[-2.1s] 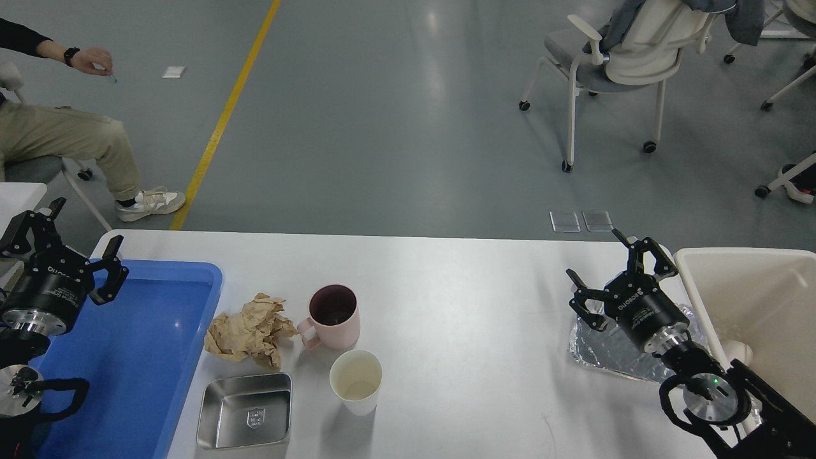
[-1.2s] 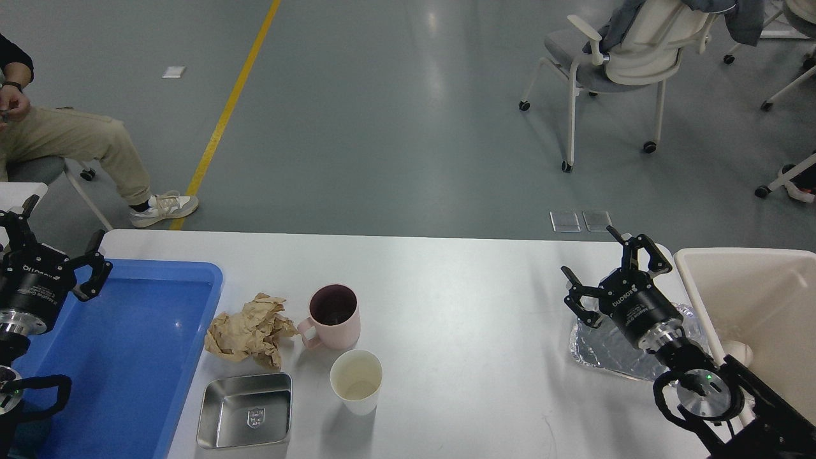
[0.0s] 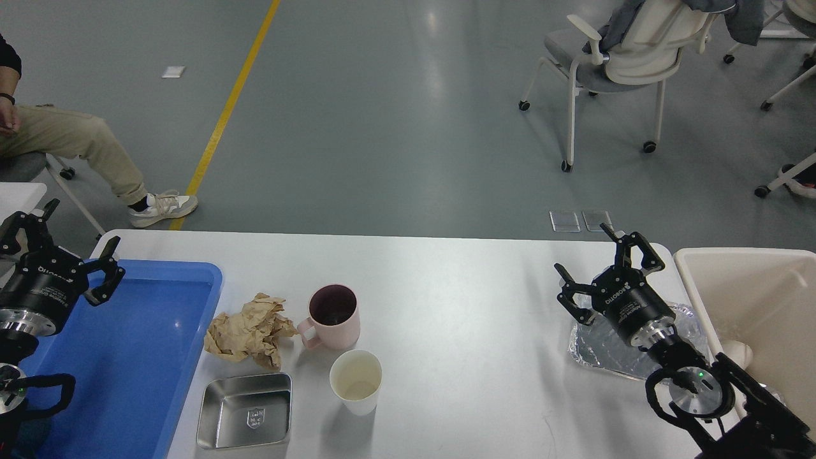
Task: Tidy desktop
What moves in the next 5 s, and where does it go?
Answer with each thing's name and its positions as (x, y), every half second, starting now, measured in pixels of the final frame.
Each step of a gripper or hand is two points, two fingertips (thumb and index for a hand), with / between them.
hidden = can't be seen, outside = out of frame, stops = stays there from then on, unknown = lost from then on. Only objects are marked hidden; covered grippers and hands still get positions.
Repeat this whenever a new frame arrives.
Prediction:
robot's left gripper: (61, 202)/(116, 236) (71, 206)/(122, 241) (69, 219)/(102, 265) (19, 282)/(20, 332) outside outside outside (41, 260)/(1, 293) (27, 300)/outside (27, 301)/outside (18, 266)/outside

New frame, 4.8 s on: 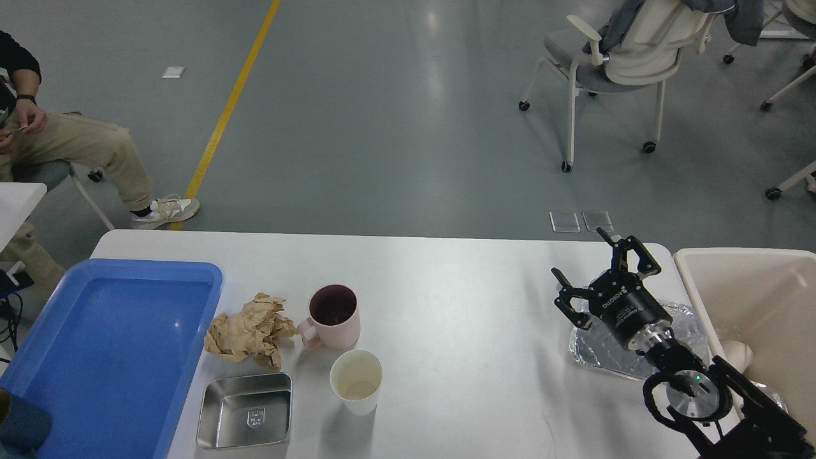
pink mug: (331, 317) (331, 317) (331, 317) (331, 317) (331, 317) (331, 317) (330, 319) (324, 321) (311, 275) (293, 202) (204, 173)
seated person's hand: (19, 125)/(24, 131) (13, 123)/(18, 130) (7, 121)/(12, 129) (3, 120)/(9, 126) (8, 122)/(14, 130) (5, 120)/(12, 128) (16, 120)/(21, 128) (15, 126)/(21, 134) outside outside (41, 116)/(51, 121)
robot's left gripper: (26, 275)/outside outside (78, 238)/(24, 234) (249, 250)/(221, 223) (314, 281)/(294, 247) (335, 297)/(317, 264) (319, 293)/(317, 290) (315, 297)/(315, 297) (334, 248)/(334, 248) (348, 153)/(348, 153) (152, 160)/(151, 160)
robot's right gripper: (594, 225)/(554, 262) (587, 227)/(546, 263) (581, 221)/(540, 257) stops

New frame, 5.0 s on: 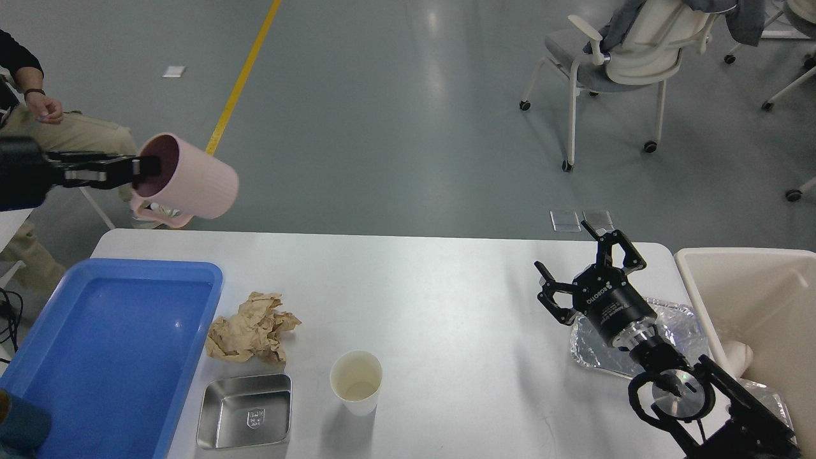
pink mug: (185, 179) (64, 309) (53, 416) (89, 416) (111, 421) stops
seated person's hand: (41, 116)/(51, 121) (43, 116)/(55, 121) (30, 124)/(42, 137) (9, 123)/(16, 130) (12, 120)/(19, 128) outside outside outside outside outside outside
robot's left gripper: (134, 163)/(133, 163) (50, 276)/(49, 275) (40, 386)/(39, 383) (79, 392)/(76, 387) (100, 410)/(71, 374) (92, 284)/(48, 289) (143, 260)/(124, 298) (52, 332)/(24, 381) outside (60, 298)/(30, 346) (166, 323)/(124, 320)
robot's right gripper: (579, 218)/(537, 255) (580, 215)/(538, 252) (582, 218)/(540, 254) (586, 221)/(544, 257) (587, 221)/(544, 258) (585, 223)/(543, 259) (580, 225)/(539, 262) (578, 226)/(537, 264) (568, 233)/(528, 271) (568, 234)/(529, 272) (567, 228)/(526, 266)

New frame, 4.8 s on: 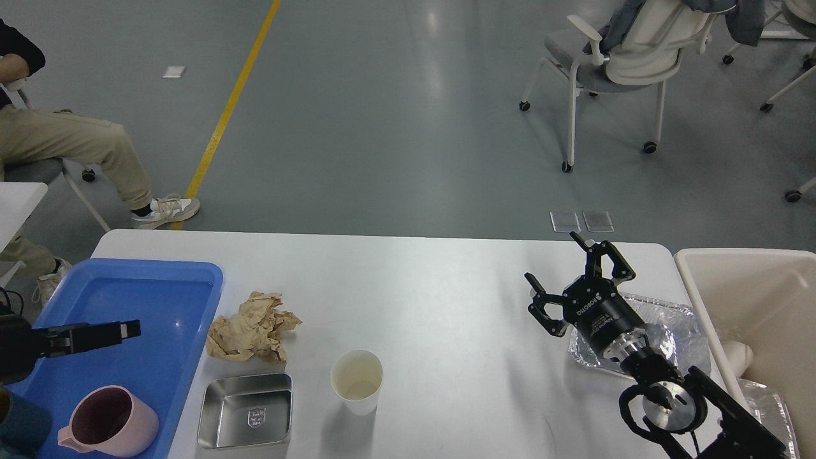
stainless steel tray: (245, 411) (245, 411) (245, 411) (245, 411) (245, 411) (245, 404) (246, 387) (246, 371) (252, 337) (208, 304) (114, 276)
robot's left gripper: (131, 322)/(86, 331) (184, 362)/(155, 326) (221, 421)/(214, 370) (248, 458)/(253, 403) outside/(262, 418) (256, 451)/(258, 438) (258, 442)/(258, 442) (255, 404)/(255, 404) (272, 381)/(272, 381) (236, 344)/(236, 343) (148, 286)/(148, 286)
robot's right gripper: (568, 230)/(528, 267) (560, 224)/(518, 262) (558, 221)/(516, 258) (559, 220)/(516, 257) (562, 216)/(520, 254) (562, 216)/(519, 254) (562, 216)/(519, 254) (561, 217)/(517, 255) stops

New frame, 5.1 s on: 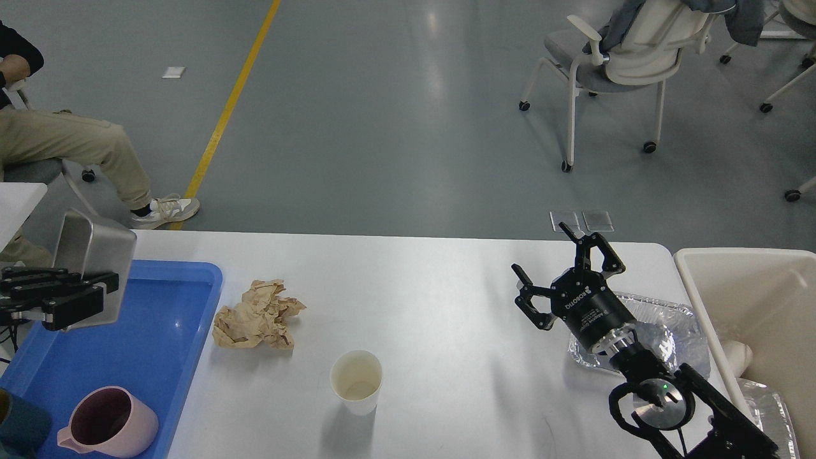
stainless steel tray: (93, 269) (39, 297) (23, 281) (68, 284) (100, 306) (126, 306) stops
robot's left gripper: (129, 276)/(128, 275) (62, 295)/(61, 295) (51, 280)/(50, 280) (104, 286)/(102, 286) (130, 317)/(128, 316) (151, 323)/(132, 313) (159, 306)/(122, 292) (186, 273)/(153, 272) (164, 214)/(149, 235) (128, 184)/(150, 216) (135, 235)/(160, 274)
robot's right gripper: (556, 220)/(514, 258) (556, 221)/(514, 259) (553, 223)/(511, 261) (555, 224)/(513, 263) (556, 229)/(514, 267) (558, 231)/(516, 269) (557, 231)/(515, 269) (562, 231)/(520, 269) (572, 234)/(532, 273) (574, 244)/(534, 282) (574, 246)/(534, 284)

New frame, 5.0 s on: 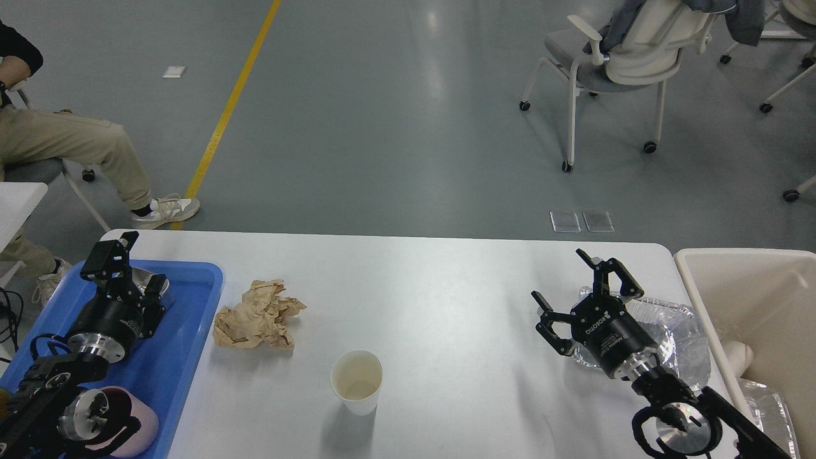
robot's left gripper: (135, 234)/(160, 274) (140, 240)/(167, 280) (150, 231)/(186, 268) (144, 224)/(185, 259) (157, 200)/(199, 237) (199, 191)/(236, 230) (215, 196)/(251, 235) (204, 190)/(242, 228) (195, 189)/(235, 227) (173, 190)/(217, 227) (149, 196)/(196, 231)
robot's right gripper: (574, 246)/(534, 284) (577, 249)/(537, 286) (575, 246)/(534, 284) (660, 218)/(607, 248) (739, 205)/(690, 248) (763, 275)/(774, 327) outside (790, 356)/outside (786, 387)/outside (717, 365)/(753, 395) (675, 349)/(709, 373)

